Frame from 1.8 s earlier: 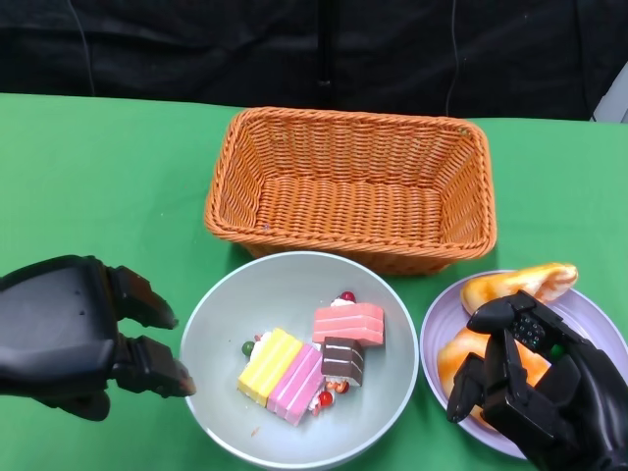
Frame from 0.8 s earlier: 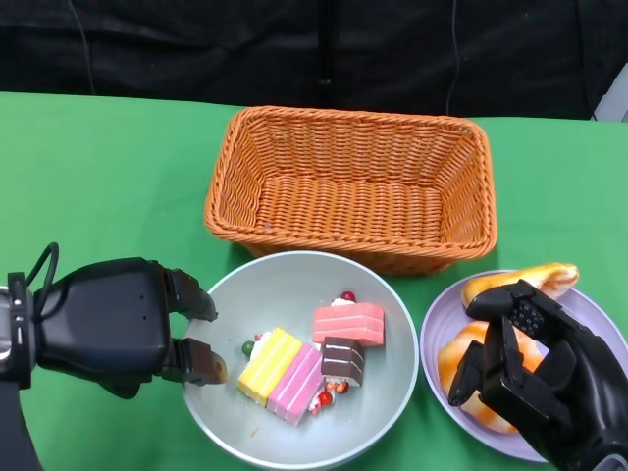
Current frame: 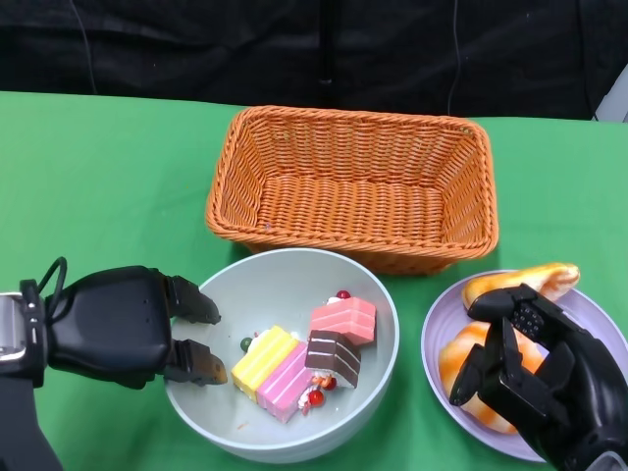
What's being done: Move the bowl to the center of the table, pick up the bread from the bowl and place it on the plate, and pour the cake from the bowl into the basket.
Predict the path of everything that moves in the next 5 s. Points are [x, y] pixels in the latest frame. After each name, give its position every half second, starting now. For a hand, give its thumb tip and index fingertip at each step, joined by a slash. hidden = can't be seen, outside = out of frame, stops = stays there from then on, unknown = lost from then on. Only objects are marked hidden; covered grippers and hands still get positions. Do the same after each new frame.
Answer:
pale blue-green bowl: [283, 355] [286, 359] [289, 358] [295, 348] [302, 337] [303, 331] [324, 327] [350, 327] [368, 335] [376, 341] [383, 341]
yellow cake slice: [263, 361] [264, 362] [261, 362] [257, 360] [269, 362] [273, 359] [275, 351] [294, 346] [306, 348] [312, 352] [318, 351]
purple-pink cake slice: [290, 384] [290, 386] [290, 384] [291, 375] [305, 366] [312, 357] [320, 355] [339, 354] [350, 360] [356, 366] [363, 367]
salmon-pink cake slice: [342, 319] [344, 326] [341, 323] [331, 307] [328, 299] [324, 292] [331, 286] [356, 283] [371, 289] [380, 296] [390, 296]
chocolate cake slice: [333, 359] [334, 365] [333, 362] [331, 346] [335, 323] [336, 308] [350, 313] [375, 315] [390, 326] [398, 333] [406, 333]
left robot hand: [147, 382]/[223, 375] [166, 394]/[233, 390] [181, 404]/[232, 403] [193, 409]/[226, 404] [212, 417]/[241, 380] [223, 423]/[237, 372] [239, 416]/[249, 369] [257, 410]/[274, 366] [271, 409]/[295, 370] [273, 410]/[303, 374] [272, 409]/[305, 374]
right robot hand: [454, 401]/[471, 312] [455, 402]/[472, 313] [456, 402]/[473, 313] [459, 402]/[474, 313] [464, 399]/[481, 311] [469, 395]/[488, 309] [471, 392]/[493, 306] [478, 386]/[503, 299] [486, 381]/[509, 295] [494, 379]/[510, 294] [497, 378]/[512, 293]

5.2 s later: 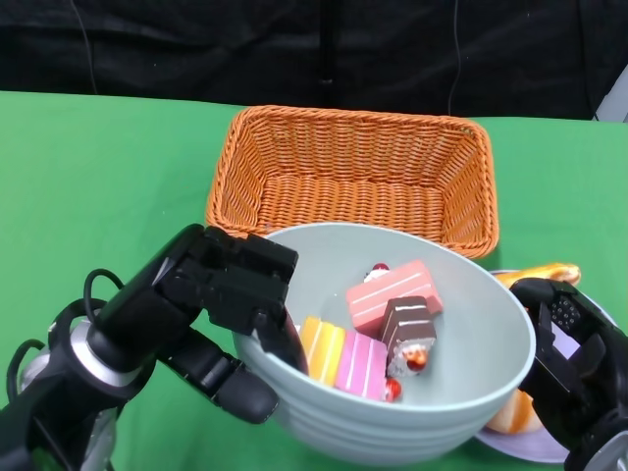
pale blue-green bowl: [385, 342] [398, 328] [408, 314] [408, 302] [411, 286] [418, 262] [423, 240] [425, 221] [426, 203] [422, 178] [413, 153]
yellow cake slice: [320, 351] [332, 339] [342, 327] [342, 319] [347, 306] [361, 287] [369, 275] hidden hidden hidden hidden
purple-pink cake slice: [364, 367] [378, 353] [389, 340] [389, 330] [393, 314] [405, 290] [412, 276] hidden hidden hidden hidden
salmon-pink cake slice: [392, 296] [406, 281] [416, 266] [410, 257] [409, 243] [413, 222] [416, 209] hidden hidden hidden hidden
chocolate cake slice: [407, 335] [422, 319] [433, 304] [430, 292] [431, 274] [437, 244] [442, 226] hidden hidden hidden hidden
left robot hand: [272, 409]/[306, 375] [279, 388]/[319, 362] [287, 371]/[331, 350] [298, 366]/[338, 341] [308, 349]/[346, 320] [319, 312]/[356, 282] [322, 278]/[361, 251] [315, 245]/[357, 231] [307, 213]/[353, 211] [303, 190]/[349, 192] [300, 175]/[344, 175]
right robot hand: [498, 378]/[512, 292] [502, 375]/[519, 292] [505, 372]/[525, 291] [502, 369]/[526, 289] [500, 365]/[528, 287] [498, 361]/[533, 282] [498, 358]/[536, 279] [499, 357]/[538, 279] [501, 356]/[540, 279] [502, 354]/[542, 277] [504, 351]/[544, 276]

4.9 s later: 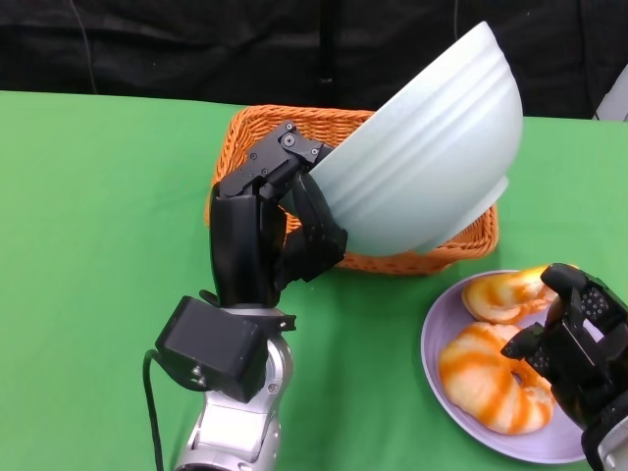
pale blue-green bowl: [415, 155] [405, 147] [395, 138] [385, 133] [376, 130] [368, 128] [363, 128] [358, 128] [339, 125] [328, 136] [339, 143]
left robot hand: [300, 177]/[345, 177] [299, 168]/[341, 168] [299, 159]/[336, 159] [301, 153]/[333, 153] [307, 155]/[331, 151] [313, 156]/[329, 149] [320, 161]/[329, 150] [325, 167]/[326, 152] [318, 167]/[313, 149] [310, 173]/[305, 155] [318, 175]/[307, 155]

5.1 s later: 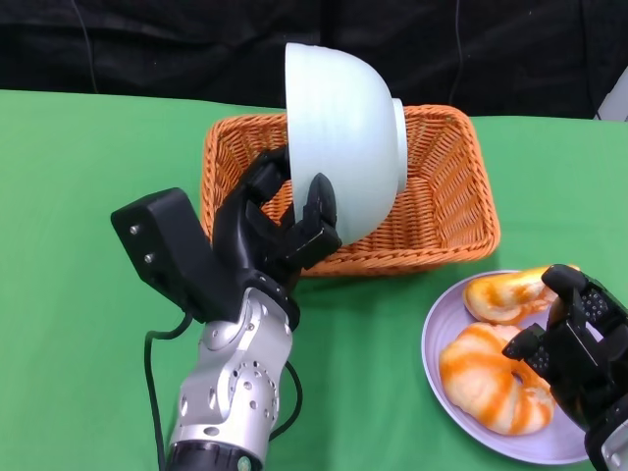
pale blue-green bowl: [342, 143] [343, 150] [338, 160] [343, 163] [346, 164] [351, 163] [367, 161] [400, 163] [434, 191] [442, 237] [444, 252]
orange wicker basket: [347, 191] [342, 197] [340, 203] [335, 215] [332, 221] stops
purple-pink cake slice: hidden hidden hidden [342, 271] [342, 271] [339, 271] [334, 271] hidden [309, 276] [303, 277] [300, 278]
left robot hand: [320, 176]/[308, 155] [316, 175]/[302, 153] [304, 178]/[291, 161] [298, 178]/[289, 168] [290, 184]/[288, 176] [306, 188]/[297, 173] [337, 192]/[319, 168] [360, 218]/[357, 191] [381, 239]/[386, 218] [381, 261]/[395, 243] [388, 270]/[403, 257]

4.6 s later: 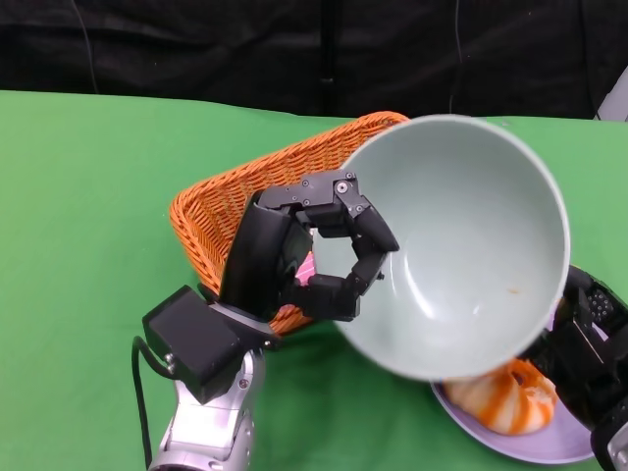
pale blue-green bowl: [443, 247] [444, 253] [446, 259] [422, 313] [399, 367] [403, 402] [427, 425] [441, 439] stops
left robot hand: [381, 265]/[395, 247] [390, 271]/[404, 260] [399, 277]/[413, 272] [356, 312]/[400, 286] [313, 347]/[386, 300] [301, 374]/[383, 311] [312, 395]/[386, 321] [323, 401]/[389, 326] [337, 384]/[391, 326] [350, 368]/[393, 325] [359, 352]/[394, 321]

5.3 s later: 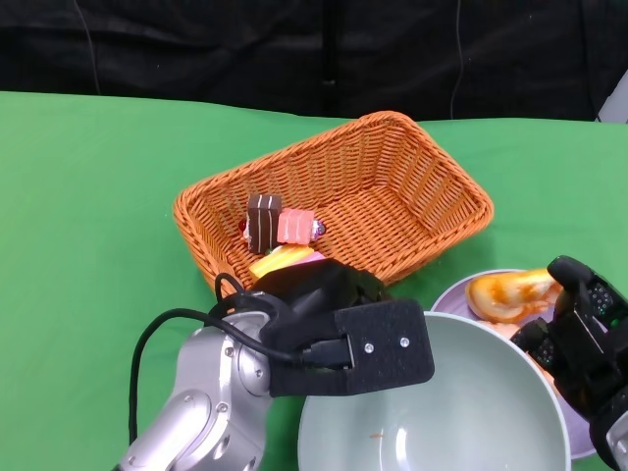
pale blue-green bowl: [434, 437] [391, 442] [365, 454] [298, 442] [242, 438] [221, 435] [227, 412] [238, 403] [281, 407] [288, 410] [283, 413]
orange wicker basket: [334, 220] [337, 213] [335, 215] [335, 215] [334, 215] [333, 215] [335, 214] [339, 208] stops
yellow cake slice: [282, 265] [285, 261] [282, 260] [282, 260] [281, 260] [280, 260] [282, 259] [287, 253] stops
purple-pink cake slice: [301, 278] [306, 275] [304, 274] [304, 274] [303, 274] [302, 274] [304, 273] [307, 267] stops
salmon-pink cake slice: [299, 227] [304, 223] [301, 222] [301, 222] [300, 222] [299, 222] [301, 221] [305, 215] stops
chocolate cake slice: [262, 223] [266, 218] [264, 218] [264, 218] [263, 218] [261, 218] [263, 218] [268, 212] stops
left robot hand: [361, 343]/[394, 315] [368, 343]/[394, 325] [337, 363]/[353, 343] [280, 348]/[296, 328] [228, 341]/[243, 321] [201, 336]/[220, 320] [211, 318]/[236, 302] [228, 314]/[256, 291] [253, 320]/[263, 258] [237, 337]/[231, 270] [210, 357]/[190, 294]
right robot hand: [512, 340]/[551, 267] [514, 341]/[555, 266] [514, 339]/[556, 265] [520, 339]/[563, 264] [524, 339]/[567, 264] stops

